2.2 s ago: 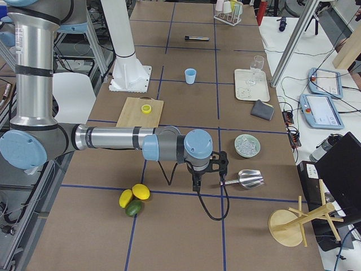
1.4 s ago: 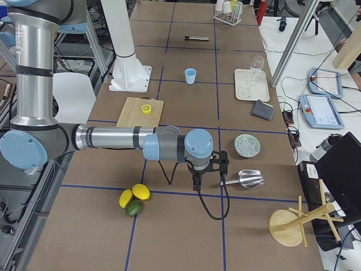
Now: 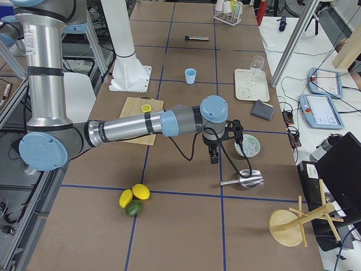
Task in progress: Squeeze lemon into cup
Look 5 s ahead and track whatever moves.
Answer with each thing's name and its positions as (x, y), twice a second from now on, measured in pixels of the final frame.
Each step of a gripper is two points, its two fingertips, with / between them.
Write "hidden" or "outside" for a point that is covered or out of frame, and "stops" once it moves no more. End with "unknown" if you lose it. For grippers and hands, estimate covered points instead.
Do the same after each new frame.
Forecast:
robot's left gripper: outside outside/(214, 2) (216, 5)/(214, 10) (216, 10)/(214, 15) stops
robot's right gripper: (211, 141)/(213, 160) (216, 116)/(218, 132) (209, 90)/(208, 103) (182, 85)/(179, 97) (163, 94)/(159, 105) (156, 98)/(153, 109) (152, 100)/(149, 111) (149, 103)/(146, 113) (148, 104)/(145, 114) stops

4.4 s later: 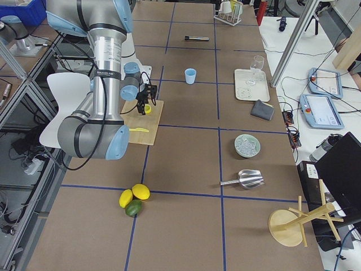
yellow lemon slice: (147, 108) (147, 108) (147, 108) (147, 107) (148, 106) (149, 103) (152, 100) (159, 92) (172, 81) (186, 69) (195, 63)
robot's right gripper: (147, 104)/(144, 115) (146, 104)/(144, 114) (147, 105)/(144, 114) (147, 106)/(145, 113) (147, 105)/(145, 111) (148, 101)/(146, 106) (151, 97)/(149, 102) (157, 90)/(155, 96) (173, 73)/(171, 79) (188, 61)/(186, 66) (195, 61)/(193, 66)

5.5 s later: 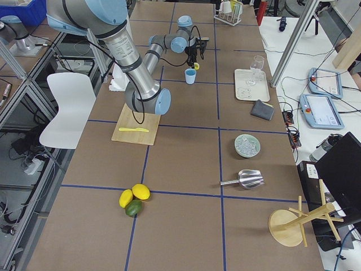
robot's left gripper: (218, 10)/(216, 14) (218, 10)/(216, 14) (218, 9)/(216, 14) (218, 9)/(216, 14) (215, 14)/(213, 19) (204, 27)/(203, 33) (200, 32)/(200, 37) (200, 34)/(200, 40) (200, 36)/(199, 42) stops
robot's right gripper: (195, 64)/(193, 69) (192, 66)/(190, 71) (192, 66)/(190, 72) (193, 63)/(189, 72) (192, 63)/(189, 72) (204, 71)/(203, 81) (215, 88)/(217, 100) (216, 92)/(218, 104) stops

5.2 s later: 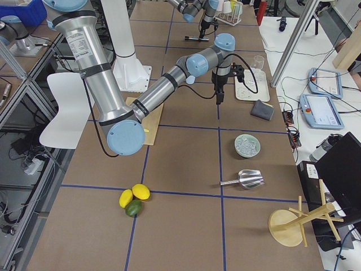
steel muddler with black tip: (197, 38) (202, 33) (209, 27) (216, 20) (218, 20) (219, 20) (218, 21) (211, 28) (204, 34) (200, 40) (197, 46)
robot's left gripper: (199, 38)/(198, 42) (200, 38)/(200, 40) (209, 30)/(208, 32) (219, 18)/(219, 21) (221, 19)/(220, 20) (224, 15)/(222, 17) (222, 18)/(221, 19) (216, 23)/(215, 24) (206, 28)/(205, 30) (202, 37)/(201, 39) (199, 43)/(198, 45)
robot's right gripper: (216, 91)/(218, 104) (216, 91)/(218, 104) (216, 91)/(218, 105) (214, 93)/(216, 107) (214, 97)/(215, 110) (214, 108)/(216, 123) (212, 133)/(214, 150) (210, 151)/(212, 170) (210, 151)/(212, 171) (209, 162)/(211, 182) (209, 168)/(212, 188)

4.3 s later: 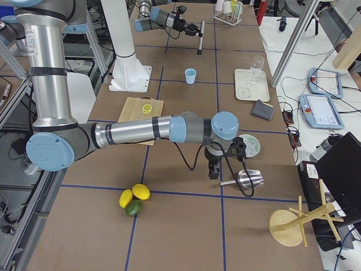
steel muddler with black tip: (201, 37) (198, 43) (196, 50) (195, 54) (194, 58) (193, 62) (192, 64) (191, 65) (192, 58) (192, 51) (193, 45)
robot's left gripper: (203, 34)/(202, 35) (201, 40)/(200, 42) (198, 46)/(197, 48) (197, 50)/(196, 52) (197, 53)/(196, 55) (195, 57)/(194, 60) (194, 61)/(193, 63) (194, 62)/(193, 64) (194, 59)/(192, 61) (194, 50)/(192, 51) (198, 40)/(195, 41)
robot's right gripper: (209, 155)/(211, 175) (209, 167)/(212, 187) (209, 168)/(212, 188) (209, 168)/(213, 188) (209, 168)/(213, 187) (209, 168)/(213, 188) (210, 167)/(213, 187) stops

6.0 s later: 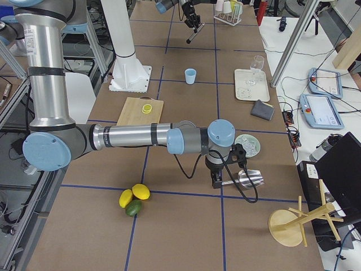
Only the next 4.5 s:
steel muddler with black tip: (195, 33) (194, 20) (194, 22) (195, 25) (196, 27) (197, 29) (197, 31) (197, 34) stops
robot's left gripper: (198, 33)/(196, 34) (196, 20)/(195, 20) (195, 20)/(194, 21) (195, 24)/(194, 26) (198, 27)/(198, 29) (199, 30)/(199, 32) (199, 31)/(199, 33) (200, 30)/(199, 35) (202, 26)/(201, 32) (209, 5)/(207, 12)

